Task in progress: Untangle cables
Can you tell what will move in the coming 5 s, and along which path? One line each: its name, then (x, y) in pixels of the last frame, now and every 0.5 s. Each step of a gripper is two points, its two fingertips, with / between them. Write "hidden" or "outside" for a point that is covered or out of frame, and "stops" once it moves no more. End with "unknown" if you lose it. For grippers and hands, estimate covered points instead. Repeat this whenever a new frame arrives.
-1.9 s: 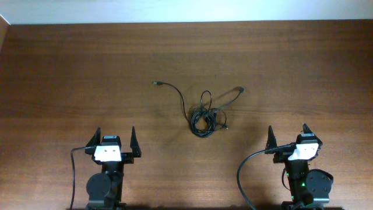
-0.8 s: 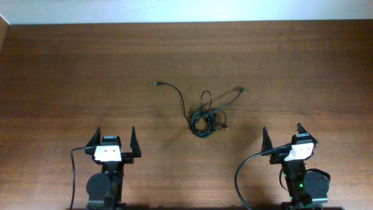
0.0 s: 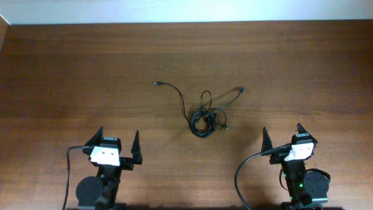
tangled black cables: (203, 115) (203, 115) (203, 115) (203, 115) (203, 115) (200, 119) (162, 117) (133, 124) (134, 132) (136, 124) (145, 125)
robot's left gripper: (104, 127)/(137, 130) (133, 123)/(160, 136) (142, 127)/(164, 139) (150, 131)/(173, 143) (177, 135)/(194, 137) (200, 122)/(200, 122) (158, 129)/(158, 129) (114, 140)/(114, 140) (122, 146)/(122, 146) (124, 145)/(124, 145) (135, 134)/(135, 134)

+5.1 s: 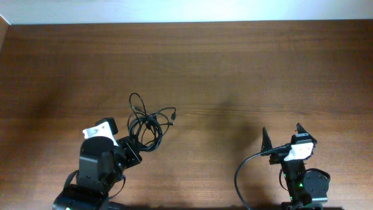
tangled black cables: (147, 126) (155, 131) (164, 136) (166, 140) (153, 144) (148, 133) (144, 128) (145, 129) (145, 131) (133, 133) (150, 135)
robot's left gripper: (135, 137)/(135, 137) (135, 140)/(135, 140) (153, 144)/(153, 144) (153, 144)/(153, 144) (143, 143)/(143, 143) (138, 134)/(138, 134) (133, 139)/(133, 139) (131, 139)/(131, 139) (140, 141)/(140, 141) (116, 134)/(116, 134) (141, 139)/(141, 139)
robot's right gripper: (265, 128)/(296, 124) (237, 159)/(236, 153) (239, 123)/(246, 116) (180, 146)/(182, 137) (174, 151)/(174, 151) (201, 131)/(212, 132) (187, 145)/(197, 157) (165, 138)/(174, 154) (156, 133)/(157, 134) (195, 132)/(209, 140) (167, 146)/(175, 153)

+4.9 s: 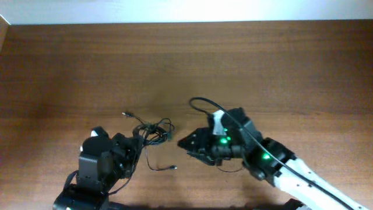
tangled black cables: (152, 135) (145, 136) (147, 136) (143, 135) (154, 157) (154, 157) (163, 140) (172, 123) (181, 120) (194, 122) (208, 125)
robot's left gripper: (141, 136)/(141, 136) (136, 140)/(136, 140) (141, 139)/(141, 139) (148, 138)/(148, 138) (140, 148)/(158, 132) (143, 166)/(150, 159) (169, 118)/(169, 118) (165, 121)/(165, 121) (172, 123)/(172, 123) (167, 127)/(186, 124) (180, 119)/(196, 124)
robot's right gripper: (180, 144)/(188, 152) (159, 147)/(165, 153) (159, 145)/(166, 151) (156, 141)/(159, 147) (186, 139)/(186, 140) (219, 144)/(229, 146) (200, 136)/(211, 139) (200, 130)/(206, 129) (183, 121)/(190, 121) (202, 126)/(202, 127) (200, 129)/(200, 129)

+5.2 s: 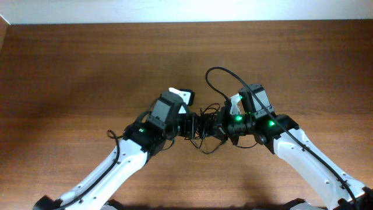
tangled black cables: (209, 126) (181, 122) (171, 124) (173, 133) (171, 145) (172, 146) (175, 140) (186, 133) (197, 125) (218, 118) (210, 123)
robot's left gripper: (191, 118)/(199, 119) (163, 115)/(163, 115) (158, 113)/(158, 113) (162, 118)/(162, 118) (146, 148)/(153, 145) (154, 162)/(164, 159) (170, 151)/(171, 151) (167, 121)/(167, 121) (199, 113)/(199, 113) (203, 114)/(203, 114) (198, 104)/(198, 104)
robot's right gripper: (201, 129)/(201, 129) (210, 129)/(215, 131) (230, 117)/(239, 121) (190, 125)/(194, 125) (218, 130)/(239, 132) (214, 130)/(242, 133) (214, 130)/(242, 133) (226, 137)/(240, 140) (207, 129)/(208, 130) (249, 116)/(249, 116) (253, 107)/(262, 109)

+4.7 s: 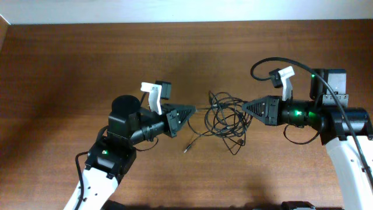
tangled black cables: (224, 120) (198, 125) (194, 127) (190, 128) (182, 123) (175, 118) (175, 116) (184, 110) (196, 114) (210, 120) (214, 124)
robot's left gripper: (194, 109)/(194, 109) (201, 98)/(201, 98) (192, 97)/(192, 97) (186, 92)/(186, 92) (175, 84)/(175, 84) (147, 112)/(151, 110) (179, 122)/(194, 120) (195, 111)/(195, 111) (193, 113)/(193, 113) (148, 100)/(151, 101) (180, 111)/(196, 115)
robot's right gripper: (244, 107)/(245, 107) (229, 121)/(242, 123) (224, 136)/(240, 138) (222, 128)/(235, 138) (192, 121)/(197, 124) (205, 115)/(211, 122) (225, 123)/(233, 130) (220, 126)/(228, 131) (193, 121)/(193, 121) (226, 125)/(227, 125) (252, 100)/(281, 109)

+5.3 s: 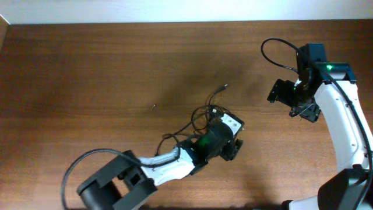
tangled black cables: (210, 122) (199, 120) (180, 115) (187, 109) (212, 87) (207, 92) (198, 108) (196, 117) (193, 124) (191, 122) (189, 119)
robot's left gripper: (228, 129)/(243, 141) (212, 107)/(212, 107) (182, 99)/(182, 99) (185, 97)/(185, 97) (155, 98)/(155, 98) (88, 90)/(88, 90) (67, 99)/(67, 99) (153, 91)/(153, 91) (149, 86)/(149, 86) (142, 72)/(142, 72) (160, 75)/(160, 75)
robot's right gripper: (272, 101)/(300, 115) (262, 105)/(285, 119) (194, 104)/(200, 99) (187, 107)/(190, 103) (261, 64)/(261, 64) (311, 75)/(311, 75) (293, 96)/(303, 104) (207, 97)/(216, 97) (172, 110)/(173, 111) (158, 130)/(158, 130) (161, 107)/(170, 101)

